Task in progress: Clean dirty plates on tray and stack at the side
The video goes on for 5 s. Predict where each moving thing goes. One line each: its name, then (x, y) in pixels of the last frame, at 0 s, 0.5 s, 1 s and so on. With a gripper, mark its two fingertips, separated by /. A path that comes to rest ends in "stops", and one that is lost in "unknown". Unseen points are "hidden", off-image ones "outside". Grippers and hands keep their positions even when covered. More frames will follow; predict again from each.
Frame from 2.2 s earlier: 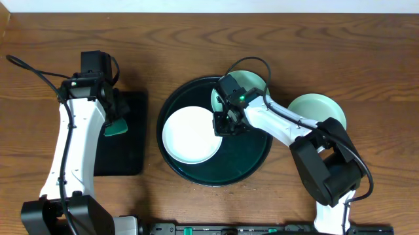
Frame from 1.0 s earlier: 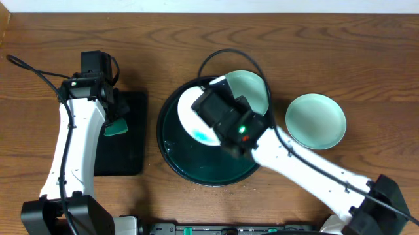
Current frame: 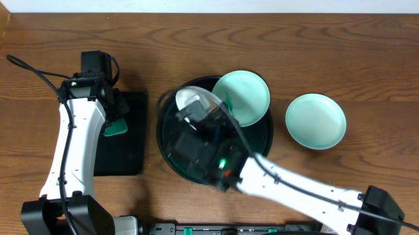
white plate: (200, 106) (207, 114) (314, 95) (322, 116) (317, 120) stops
light green plate: (240, 99) (240, 99) (240, 99) (240, 99) (240, 99) (240, 99) (240, 99) (240, 98) (232, 104) (208, 116) (209, 121)
green sponge: (116, 125) (116, 125) (116, 125) (116, 122) (116, 122) (116, 122) (116, 122) (116, 122) (116, 122) (125, 121) (163, 113)
robot's left gripper: (108, 112)/(109, 111) (108, 112)/(109, 111) (108, 112)/(109, 111) (108, 110)/(109, 109) (108, 110)/(109, 109) (108, 110)/(109, 109) (108, 110)/(109, 109) (108, 110)/(109, 109) (108, 110)/(109, 109) (112, 110)/(114, 109) (154, 100)/(155, 100)
robot's right gripper: (224, 105)/(224, 105) (236, 101)/(236, 101) (343, 104)/(343, 104) (349, 128)/(349, 128) (326, 120)/(336, 126) (272, 81)/(283, 80) (264, 88)/(271, 87) (262, 90)/(264, 89) (258, 92)/(258, 92) (234, 113)/(234, 113) (236, 120)/(236, 120)

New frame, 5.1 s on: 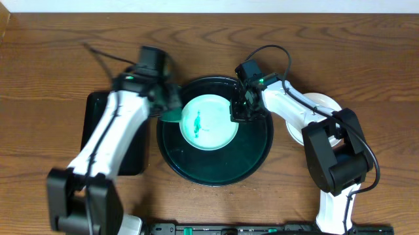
green sponge: (171, 112) (187, 125) (194, 125) (201, 124) (201, 125) (194, 130) (204, 122) (194, 123) (193, 127) (209, 128) (207, 121)
robot's left gripper: (168, 100)/(169, 100) (188, 117)/(189, 117) (200, 119)/(201, 119) (200, 120)/(201, 120) (199, 113)/(200, 113) (192, 125)/(193, 125) (211, 116)/(212, 116) (186, 115)/(187, 116) (194, 123)/(196, 123) (212, 125)/(213, 125) (210, 114)/(211, 114)

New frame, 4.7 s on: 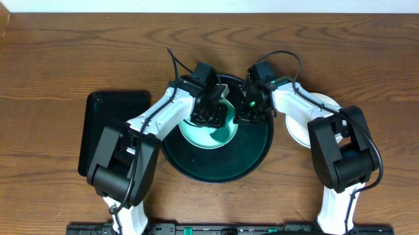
light green plate: (208, 121) (208, 120) (208, 121) (208, 121) (208, 121) (208, 121) (208, 119) (211, 117) (216, 107) (221, 98) (211, 104)
green sponge: (220, 128) (198, 117) (192, 125) (193, 126) (193, 126) (208, 129) (178, 116) (147, 97) (141, 98) (135, 100) (135, 100)
robot's left gripper: (224, 123)/(225, 123) (193, 109)/(194, 109) (192, 121)/(194, 121) (206, 114)/(207, 114) (190, 122)/(192, 122) (210, 119)/(211, 119) (179, 104)/(180, 104) (137, 89)/(139, 88) (130, 89)/(131, 89) stops
robot's right gripper: (235, 121)/(235, 121) (235, 122)/(235, 122) (234, 121)/(234, 121) (234, 121)/(234, 121) (234, 121)/(234, 121) (234, 121)/(234, 121) (234, 121)/(234, 121) (238, 107)/(238, 107) (234, 101)/(234, 101) (239, 98)/(239, 98) (233, 101)/(233, 101)

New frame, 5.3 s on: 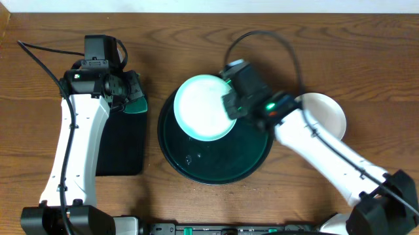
light green plate: (206, 108) (248, 112) (290, 117) (315, 120) stops
green sponge: (135, 100) (134, 103) (134, 106) (132, 112) (127, 121) (122, 130) stops
robot's left gripper: (130, 90)/(131, 89) (130, 90)/(131, 90) (130, 90)/(131, 90) (115, 105)/(117, 104) (119, 120)/(121, 120) (105, 110)/(129, 108) (92, 95)/(120, 92) stops
robot's right gripper: (236, 95)/(236, 95) (331, 102)/(331, 102) (340, 129)/(344, 132) (334, 109)/(350, 119) (312, 100)/(334, 108) (312, 101)/(335, 109) (337, 66)/(378, 71) (346, 77)/(392, 78) (317, 97)/(361, 84) (302, 134)/(339, 126) (304, 135)/(341, 130)

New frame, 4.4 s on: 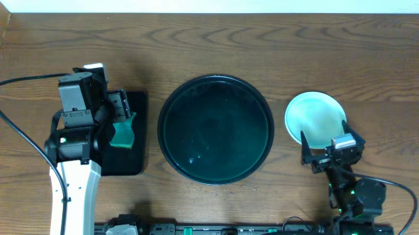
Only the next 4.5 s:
robot's left gripper: (94, 95)/(121, 92) (94, 95)/(121, 92) (94, 95)/(121, 93) (92, 95)/(120, 93) (96, 108)/(125, 106) (106, 133)/(133, 131) stops
robot's right gripper: (302, 131)/(340, 122) (304, 136)/(340, 130) stops

